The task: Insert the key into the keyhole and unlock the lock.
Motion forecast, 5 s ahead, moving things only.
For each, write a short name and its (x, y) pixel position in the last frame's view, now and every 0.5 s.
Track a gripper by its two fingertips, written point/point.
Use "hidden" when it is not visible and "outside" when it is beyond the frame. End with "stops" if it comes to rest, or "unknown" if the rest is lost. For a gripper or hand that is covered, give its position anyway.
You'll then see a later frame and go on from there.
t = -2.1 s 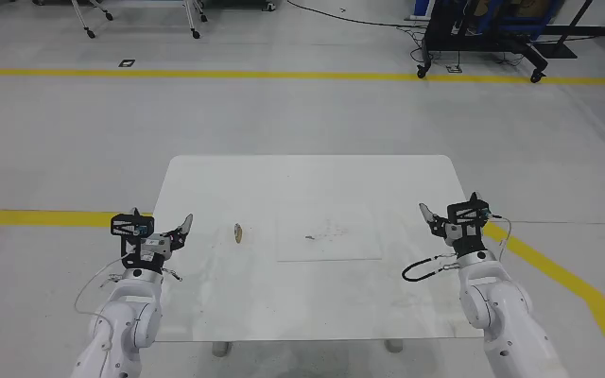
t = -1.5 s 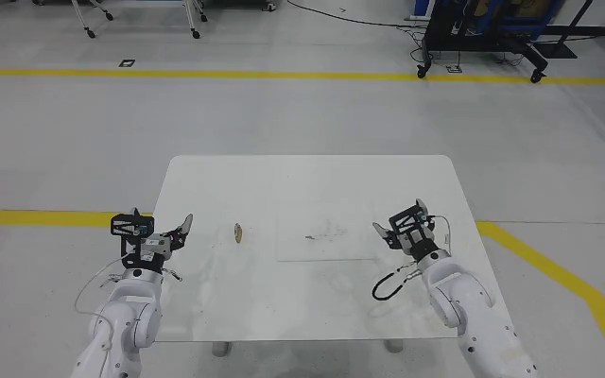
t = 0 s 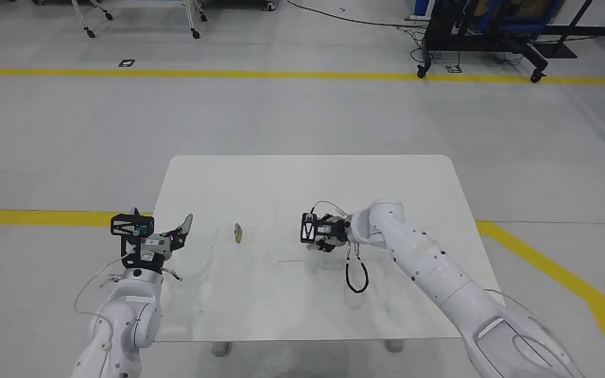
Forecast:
robot's left gripper: (137, 210)/(197, 217) (137, 210)/(197, 217) (137, 210)/(197, 217) (137, 210)/(198, 217) (144, 203)/(206, 214) (241, 175)/(284, 210) (263, 184)/(297, 220) (266, 190)/(297, 225) (265, 190)/(296, 224) (265, 186)/(297, 220) (268, 177)/(304, 211)
robot's right gripper: (308, 251)/(311, 222) (305, 237)/(305, 236) (305, 234)/(305, 234) (310, 234)/(310, 233) (310, 234)/(310, 233) (310, 234)/(310, 233) (310, 234)/(310, 233) (310, 234)/(310, 233) (310, 234)/(310, 233) (311, 223)/(311, 223) (344, 217)/(344, 216)

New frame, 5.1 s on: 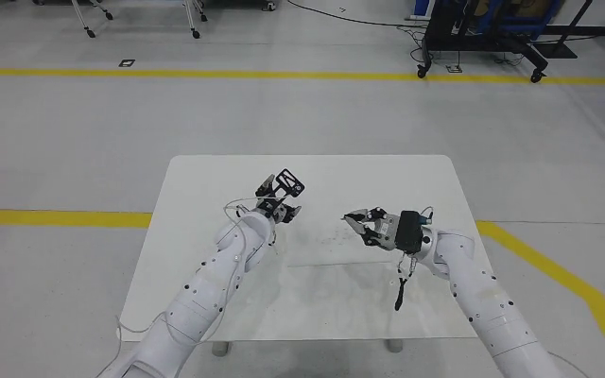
small silver key: (345, 218) (350, 203) (342, 197) (336, 193) (334, 194) (331, 199) (326, 209) (328, 210) (325, 210) (323, 210) (321, 208)
robot's left gripper: (268, 177)/(303, 211) (258, 182)/(290, 215) (283, 184)/(299, 224) (286, 187)/(301, 228) (302, 189)/(308, 219) (308, 196)/(316, 229) (305, 198)/(314, 234) (316, 206)/(318, 211) (322, 209)/(324, 213) (324, 211)/(324, 211) (316, 206)/(316, 206)
robot's right gripper: (343, 217)/(343, 216) (352, 200)/(352, 199) (342, 184)/(342, 183) (340, 186)/(340, 185) (336, 188)/(336, 187) (336, 188)/(336, 188) (329, 201)/(329, 201) (331, 201)/(331, 201) (326, 204)/(326, 203) (326, 203)/(326, 203) (332, 211)/(330, 201)

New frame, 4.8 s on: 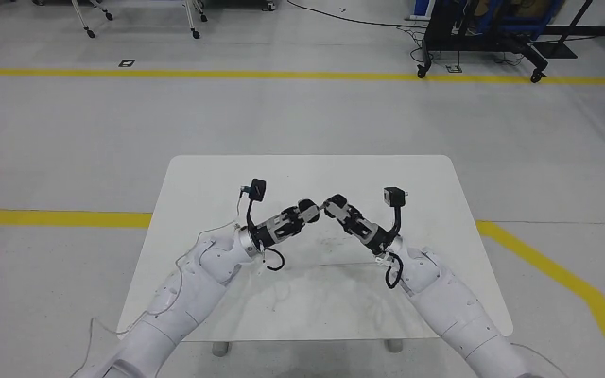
small silver key: (321, 208) (320, 207) (325, 221) (330, 234) (331, 237) (333, 236) (338, 228) (351, 218) (362, 211) stops
robot's left gripper: (319, 208)/(319, 208) (317, 209)/(317, 209) (328, 232)/(328, 233) (329, 237)/(330, 237) (329, 237)/(329, 237) (330, 237)/(330, 237) (313, 212)/(321, 242) (296, 202)/(305, 238) (252, 211)/(282, 255) (202, 227)/(247, 250) (214, 225)/(257, 242)
robot's right gripper: (328, 206)/(328, 200) (335, 212)/(333, 200) (341, 246)/(350, 216) (333, 242)/(337, 226) (334, 236)/(334, 235) (332, 239)/(332, 239) (347, 224)/(347, 224) (366, 212)/(366, 212) stops

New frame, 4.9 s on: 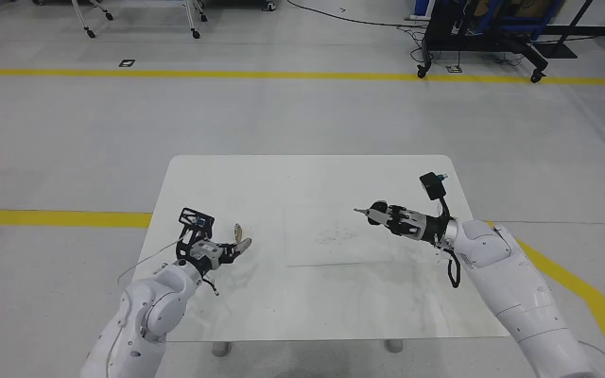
small silver key: (362, 211) (362, 211) (362, 211) (362, 211) (362, 211) (362, 211) (362, 211) (362, 211) (362, 211) (360, 210) (329, 198)
brass padlock: (238, 232) (238, 232) (241, 233) (245, 234) (250, 235) (251, 235) (251, 234) (252, 231) (267, 221) (280, 215) (286, 215)
robot's left gripper: (211, 225)/(255, 242) (222, 225)/(253, 236) (235, 229)/(246, 233) (238, 229)/(239, 229) (250, 232)/(251, 233) (248, 231)/(257, 237) (249, 230)/(249, 230) (252, 223)/(253, 223) (273, 218)/(273, 218) (282, 206)/(282, 206) (294, 206)/(294, 206)
robot's right gripper: (366, 212)/(366, 212) (366, 212)/(366, 212) (366, 212)/(366, 212) (366, 212)/(366, 212) (366, 212)/(366, 212) (366, 212)/(366, 212) (366, 212)/(366, 212) (366, 212)/(366, 212) (366, 212)/(366, 212) (366, 212)/(366, 212) (333, 198)/(333, 198)

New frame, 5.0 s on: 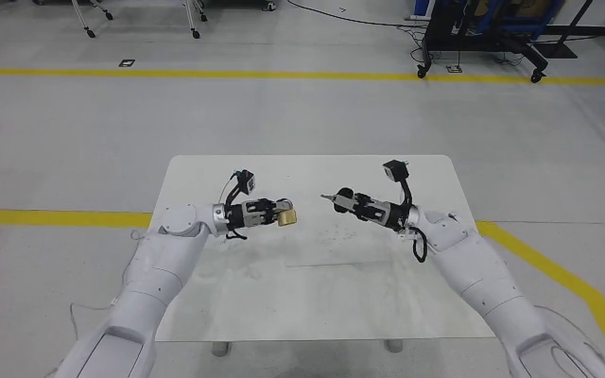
small silver key: (329, 198) (331, 188) (339, 167) (354, 169) (350, 173) (332, 188) (323, 193) (324, 192) (324, 191) stops
brass padlock: (286, 215) (292, 207) (301, 199) (313, 185) (313, 184) (310, 181) (311, 183) (311, 184) (310, 181) (308, 177) (309, 175)
robot's left gripper: (294, 206)/(294, 206) (307, 201)/(307, 200) (307, 194)/(307, 194) (320, 180)/(320, 180) (320, 180)/(320, 179) (313, 175)/(313, 175) (314, 178)/(314, 177) (314, 179)/(314, 179) (313, 177)/(313, 177) (310, 172)/(310, 172) (311, 169)/(311, 169)
robot's right gripper: (333, 198)/(333, 198) (343, 181)/(343, 181) (343, 169)/(343, 169) (357, 171)/(357, 171) (352, 174)/(352, 174) (335, 189)/(335, 190) (326, 195)/(326, 195) (326, 192)/(326, 192) (328, 189)/(328, 189) stops

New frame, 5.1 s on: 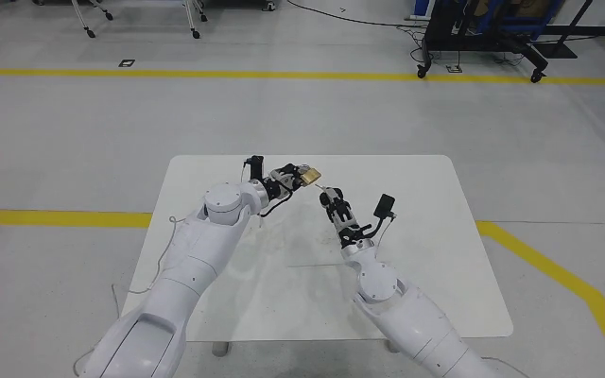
robot's left gripper: (311, 168)/(311, 168) (311, 170)/(311, 169) (312, 171)/(312, 171) (313, 172)/(313, 172) (316, 174)/(316, 174) (316, 171)/(316, 171) (316, 169)/(316, 168) (316, 169)/(316, 169) (317, 171)/(317, 170) (319, 172)/(319, 171) (323, 173)/(323, 173)
robot's right gripper: (327, 187)/(327, 187) (327, 185)/(327, 185) (324, 186)/(324, 186) (320, 188)/(320, 188) (318, 187)/(318, 189) (326, 178)/(319, 204) (333, 181)/(313, 213) (326, 182)/(316, 198) stops

